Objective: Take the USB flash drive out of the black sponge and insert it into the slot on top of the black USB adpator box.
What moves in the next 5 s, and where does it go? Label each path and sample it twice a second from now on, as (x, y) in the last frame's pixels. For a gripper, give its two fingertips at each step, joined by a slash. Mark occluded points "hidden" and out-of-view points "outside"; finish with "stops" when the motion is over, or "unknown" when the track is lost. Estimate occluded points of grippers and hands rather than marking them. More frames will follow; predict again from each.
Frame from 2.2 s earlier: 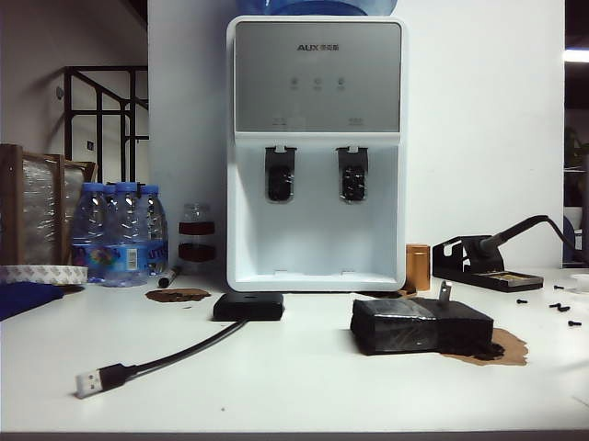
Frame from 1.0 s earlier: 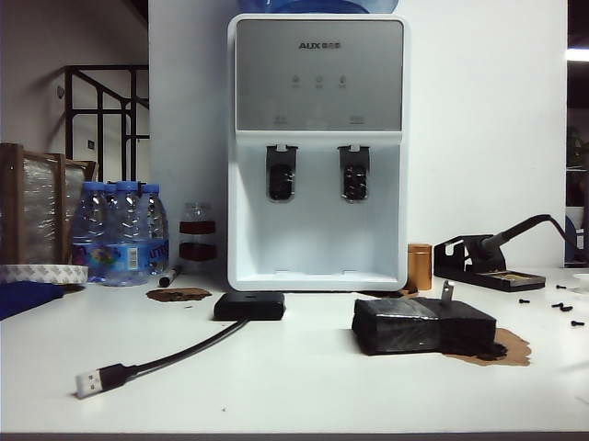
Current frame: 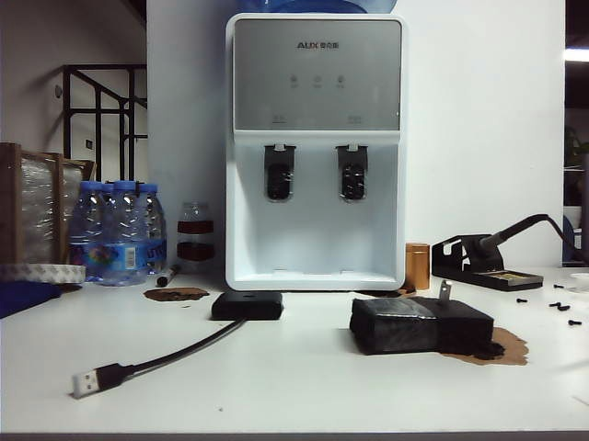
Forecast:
silver USB flash drive: (445, 294) (445, 294) (445, 294) (445, 294) (445, 294) hidden (445, 294) hidden hidden (439, 244) (440, 64)
robot's left gripper: outside (283, 54)/(283, 54) (377, 200)/(377, 200) (388, 270)/(388, 270) (410, 297)/(410, 297) (405, 308)/(405, 308) (406, 308)/(406, 308) (406, 309)/(406, 309) (406, 309)/(406, 309) (406, 309)/(406, 309) (402, 238)/(402, 238)
robot's right gripper: outside outside outside (470, 155)/(505, 160) (432, 246)/(465, 250) (403, 258)/(434, 264) (421, 273)/(454, 275) (421, 291)/(448, 293) (434, 287)/(442, 288) (432, 235)/(435, 236) (441, 34)/(444, 35)

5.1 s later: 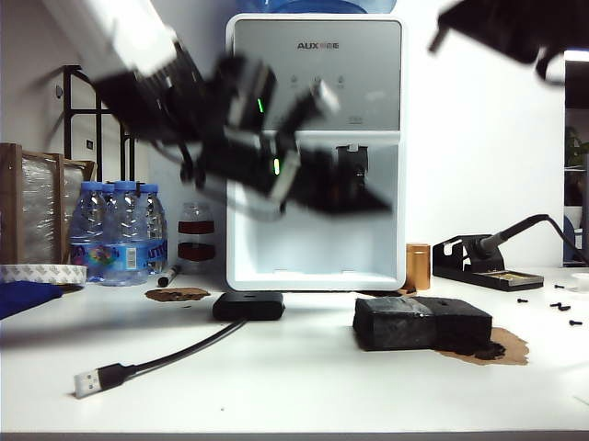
silver USB flash drive: (440, 37) hidden (317, 30) (277, 117) (249, 203) (253, 252) (254, 277) (250, 284) stops
robot's left gripper: (398, 201)/(398, 201) (288, 67)/(288, 67) (102, 125)/(102, 125) (58, 154)/(58, 154) (59, 164)/(59, 164) (61, 174)/(61, 174) stops
robot's right gripper: (440, 8)/(442, 9) outside outside (264, 90)/(265, 91) (243, 205)/(244, 204) (241, 246)/(242, 246) (244, 274)/(245, 273) (239, 272)/(240, 271) (238, 277)/(238, 276) stops

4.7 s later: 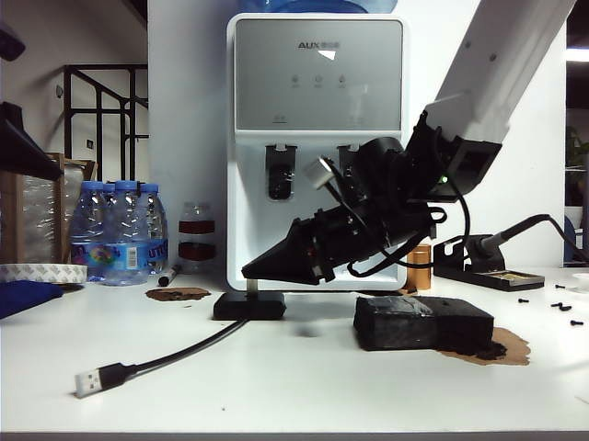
robot's left gripper: (61, 178)/(61, 178) (61, 178)/(61, 178) (61, 178)/(61, 178) (61, 178)/(61, 178) (62, 178)/(62, 178) (67, 194)/(67, 194) (58, 195)/(58, 195) stops
robot's right gripper: (242, 277)/(242, 276) (242, 278)/(242, 277) (250, 282)/(250, 281) (250, 281)/(250, 280) (239, 284)/(239, 284) (241, 289)/(242, 289) (246, 291)/(246, 291) (250, 292)/(251, 291) (256, 296)/(256, 296) stops

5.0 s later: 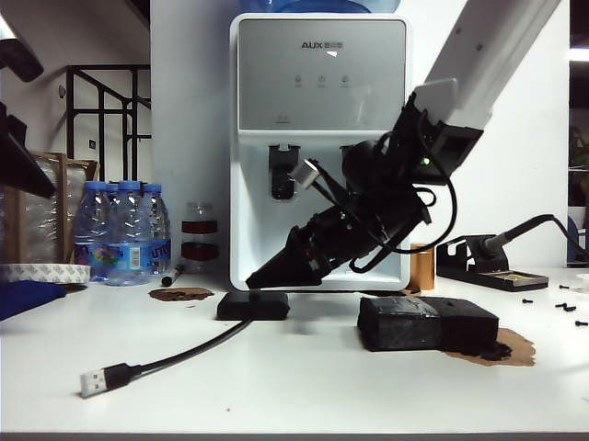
robot's left gripper: (54, 195)/(54, 195) (54, 196)/(54, 196) (52, 201)/(52, 201) (52, 209)/(52, 209) (52, 208)/(52, 208) (60, 153)/(60, 153) outside outside outside outside outside
robot's right gripper: (257, 300)/(257, 299) (248, 313)/(248, 313) (243, 324)/(245, 319) (240, 322)/(248, 308) (298, 226)/(308, 225) (331, 138)/(335, 140) (408, 45)/(410, 46) outside outside stops

